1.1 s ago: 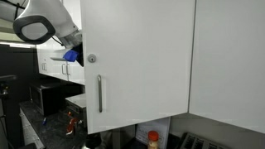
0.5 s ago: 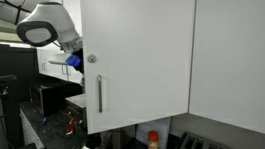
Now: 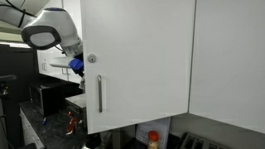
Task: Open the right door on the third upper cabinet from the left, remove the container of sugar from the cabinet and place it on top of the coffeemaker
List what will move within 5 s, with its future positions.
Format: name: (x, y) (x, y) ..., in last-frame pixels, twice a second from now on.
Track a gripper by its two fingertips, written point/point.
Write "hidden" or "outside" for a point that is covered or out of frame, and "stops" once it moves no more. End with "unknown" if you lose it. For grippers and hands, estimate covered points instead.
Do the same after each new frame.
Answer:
black robot gripper: (84, 80)/(93, 82) (88, 83)/(96, 84) (93, 85)/(100, 87) (95, 85)/(102, 87) (97, 86)/(104, 88) (98, 88)/(104, 89) (98, 90)/(104, 91) (98, 91)/(105, 92) (95, 90)/(108, 93) (94, 89)/(108, 92) (92, 87)/(107, 90)

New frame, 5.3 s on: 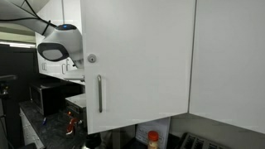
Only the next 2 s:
black robot gripper: (91, 86)/(106, 89) (79, 78)/(95, 82) (59, 75)/(76, 79) (53, 75)/(70, 80) (51, 75)/(67, 81)

